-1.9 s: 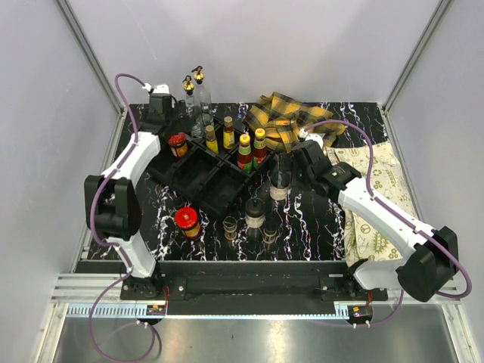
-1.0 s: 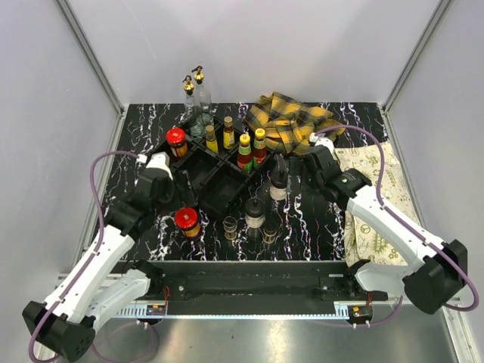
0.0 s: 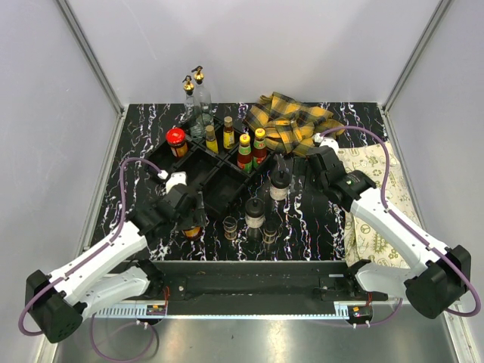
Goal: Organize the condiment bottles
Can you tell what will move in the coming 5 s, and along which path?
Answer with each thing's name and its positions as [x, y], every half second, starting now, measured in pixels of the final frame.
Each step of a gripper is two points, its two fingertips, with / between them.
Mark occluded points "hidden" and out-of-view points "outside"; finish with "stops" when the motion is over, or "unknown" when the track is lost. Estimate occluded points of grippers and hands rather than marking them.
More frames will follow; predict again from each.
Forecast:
red-lidded sauce jar: [190, 224] [186, 206] [183, 188] [171, 165] [162, 155] stops
left gripper: [184, 229]/[203, 221] [179, 210]/[198, 203] [175, 191]/[194, 185] [163, 170]/[182, 164] [155, 158]/[172, 151] [154, 157]/[170, 148] [157, 159]/[174, 150] [156, 158]/[175, 148] [151, 153]/[172, 139] [154, 168]/[172, 152] [162, 187]/[177, 173]

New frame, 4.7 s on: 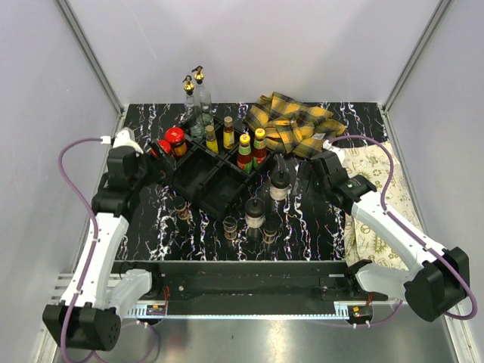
small black-capped spice jar: [181, 208] [181, 208] [181, 208] [178, 206] [175, 198] [184, 171] [191, 167] [198, 162] [202, 160] hidden hidden
left gripper: [157, 178]/[173, 162] [164, 192]/[179, 179] [171, 207]/[185, 196] [171, 208]/[183, 200] [169, 199]/[181, 193] [179, 173]/[190, 167] [186, 167]/[197, 162] [193, 162]/[205, 158] [195, 158]/[212, 154] [204, 175]/[223, 169] [218, 208]/[235, 201]

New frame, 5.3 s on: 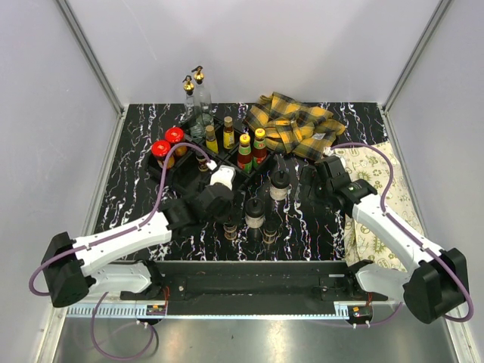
small black-capped spice jar: [230, 228] [230, 228] [230, 228] [228, 222] [225, 216] hidden [192, 163] [203, 167] stops
left gripper: [222, 224]/[240, 216] [223, 231]/[240, 225] [225, 233]/[238, 228] [222, 227]/[234, 222] [207, 208]/[219, 203] [184, 178]/[196, 173] [187, 165]/[199, 161] [198, 169]/[210, 164] [199, 169]/[213, 164] [196, 169]/[217, 161] [204, 173]/[225, 166]

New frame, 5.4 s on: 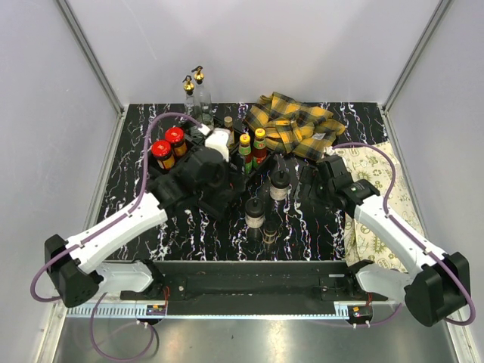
small black-capped spice jar: [269, 231] [269, 231] [269, 231] [269, 231] [269, 231] [262, 220] [228, 189] hidden [190, 165] [193, 169] [194, 170]
left gripper: [225, 194]/[244, 186] [248, 231]/[267, 219] [261, 244]/[279, 233] [265, 244]/[282, 237] [265, 241]/[278, 234] [256, 227]/[268, 220] [221, 194]/[233, 186] [184, 170]/[196, 164] [183, 167]/[195, 162] [188, 171]/[200, 166] [189, 171]/[202, 166]

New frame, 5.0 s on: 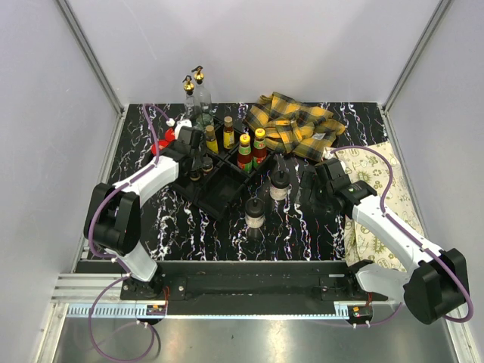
black-lidded jar of white seasoning: [255, 213] [255, 213] [255, 213] [255, 213] [255, 213] [255, 213] [255, 213] [251, 209] [239, 190] [222, 172] [224, 176]
left gripper: [189, 171]/[201, 166] [186, 172]/[206, 164] [170, 163]/[189, 151] [210, 193]/[225, 181] [240, 218]/[257, 204] [252, 224]/[267, 207] [252, 221]/[266, 207] [247, 216]/[261, 202] [233, 197]/[246, 183] [216, 179]/[231, 171] [217, 180]/[233, 176]

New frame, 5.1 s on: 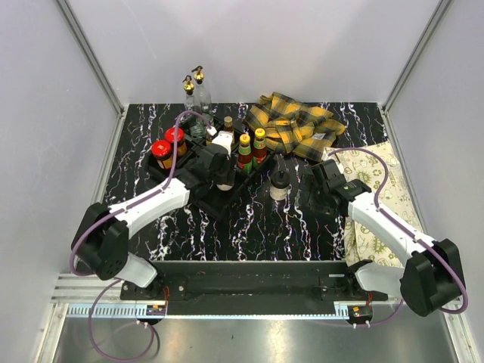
black-lidded jar of white seasoning: [280, 185] [280, 185] [280, 185] [280, 185] [280, 185] [280, 185] [280, 185] [280, 185] [278, 185] [262, 186] [245, 188]
left gripper: [217, 180]/[234, 176] [220, 181]/[237, 180] [218, 180]/[241, 179] [219, 177]/[242, 171] [247, 193]/[264, 178] [273, 197]/[290, 183] [275, 195]/[293, 180] [277, 193]/[293, 181] [276, 191]/[290, 181] [259, 193]/[273, 183] [240, 196]/[255, 184]
right gripper: [302, 204]/[305, 181] [302, 204]/[305, 181] [302, 204]/[305, 181] [303, 204]/[306, 181] [305, 204]/[308, 181] [306, 203]/[312, 180] stops

